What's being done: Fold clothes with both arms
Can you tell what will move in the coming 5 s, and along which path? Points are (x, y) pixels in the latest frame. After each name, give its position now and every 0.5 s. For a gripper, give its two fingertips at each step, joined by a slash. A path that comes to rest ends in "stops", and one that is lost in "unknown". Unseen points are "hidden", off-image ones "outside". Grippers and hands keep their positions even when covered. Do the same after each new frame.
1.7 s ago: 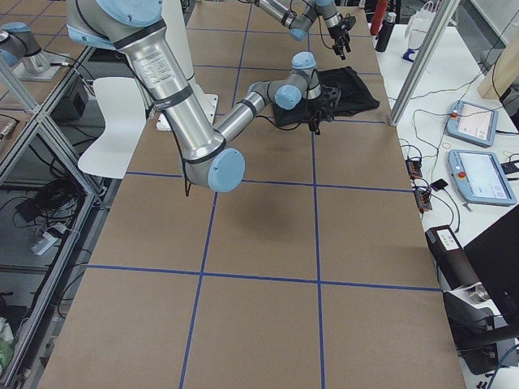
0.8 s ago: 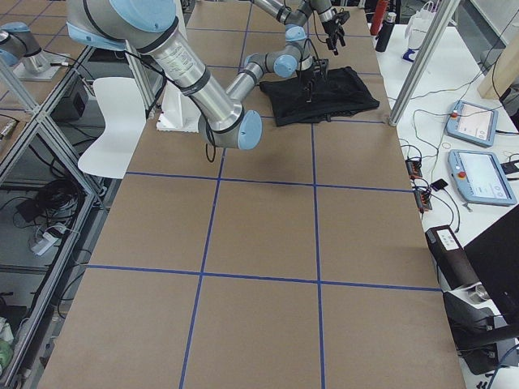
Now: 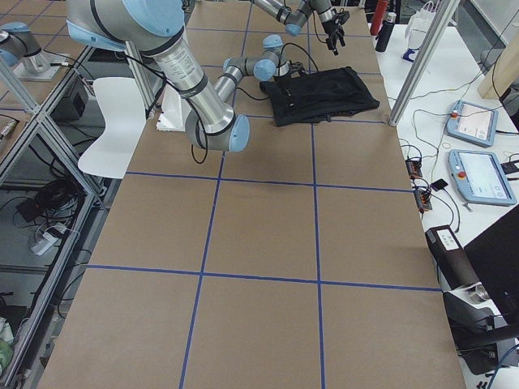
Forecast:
black T-shirt: (319, 96) (319, 96) (319, 96) (318, 97) (318, 99) (318, 99) (318, 99) (318, 99) (317, 99) (313, 102) (303, 109)
robot's right gripper: (289, 103)/(292, 109) (287, 106)/(288, 108) (287, 107)/(287, 107) (285, 120)/(285, 120) (286, 121)/(287, 123) (300, 111)/(301, 123) (310, 114)/(308, 127) (310, 116)/(309, 127) (309, 119)/(309, 120) (299, 119)/(299, 120) (278, 124)/(278, 124)

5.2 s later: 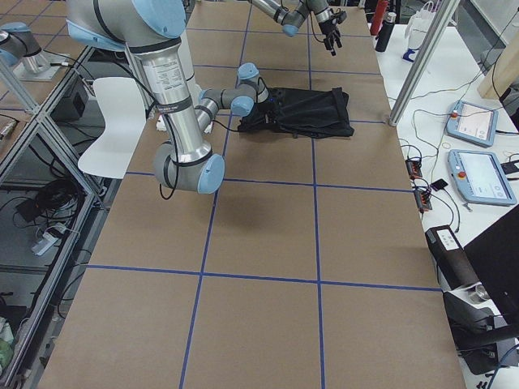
robot's left gripper: (339, 48)/(334, 56) (337, 50)/(331, 56) (306, 65)/(302, 68) (264, 78)/(263, 79) (248, 87)/(249, 88) (247, 84)/(248, 84) (246, 85)/(247, 86) stops
robot's right gripper: (276, 124)/(276, 125) (275, 118)/(274, 127) (273, 115)/(271, 130) (272, 114)/(269, 130) (272, 113)/(269, 129) (272, 113)/(269, 128) (272, 113)/(270, 129) (272, 113)/(270, 128) (272, 113)/(269, 129) (272, 119)/(268, 134) (273, 123)/(268, 135)

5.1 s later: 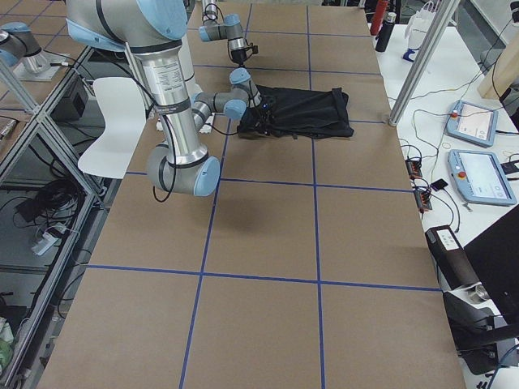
black T-shirt: (297, 112) (297, 112) (297, 112) (292, 112) (283, 112) (281, 112) (286, 113) (291, 113) (297, 114) (306, 117) (309, 118)
robot's left gripper: (246, 88)/(246, 88) (246, 88)/(246, 88) (246, 88)/(246, 88) (246, 88)/(246, 88) (241, 80)/(241, 80) (233, 67)/(233, 67) (250, 65)/(250, 65) (279, 65)/(279, 65) (304, 72)/(305, 72) (320, 84)/(320, 84) (330, 83)/(330, 83)
robot's right gripper: (273, 124)/(268, 135) (272, 126)/(267, 135) (270, 125)/(267, 131) (268, 126)/(268, 127) (257, 120)/(257, 120) (246, 112)/(246, 113) (261, 115)/(260, 116) (276, 114)/(275, 115) (295, 116)/(295, 117) (312, 122)/(312, 123) (320, 127)/(319, 128)

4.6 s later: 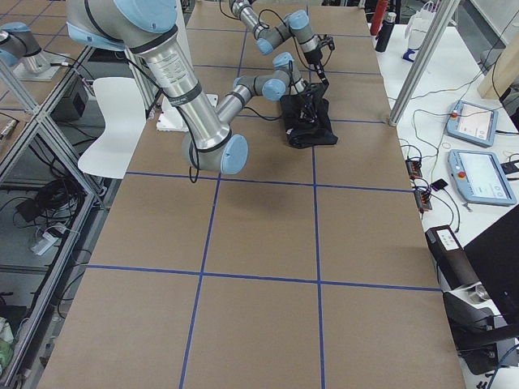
robot's left gripper: (324, 84)/(324, 84) (331, 84)/(331, 84) (332, 79)/(331, 85) (333, 63)/(329, 72) (332, 62)/(328, 71) (332, 62)/(328, 70) (331, 61)/(327, 70) (332, 61)/(328, 69) (330, 59)/(325, 67) (323, 45)/(317, 54) (317, 14)/(310, 23)
robot's right gripper: (315, 124)/(315, 125) (321, 126)/(320, 127) (330, 112)/(326, 122) (327, 96)/(320, 109) (308, 100)/(304, 105) (299, 111)/(299, 111) (305, 119)/(305, 119) (335, 126)/(335, 126) (351, 122)/(351, 123) (343, 129)/(342, 136) (323, 166)/(326, 184)

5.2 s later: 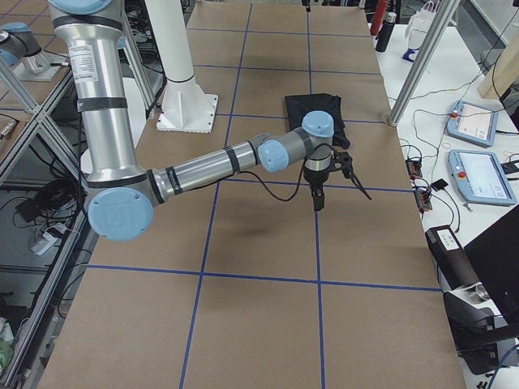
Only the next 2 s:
robot's left gripper: (315, 3)/(308, 13) outside/(298, 2) outside/(292, 0) outside outside
robot's right gripper: (313, 189)/(317, 209) (268, 248)/(271, 275) (256, 257)/(258, 286) (258, 257)/(260, 286) (260, 256)/(262, 284)

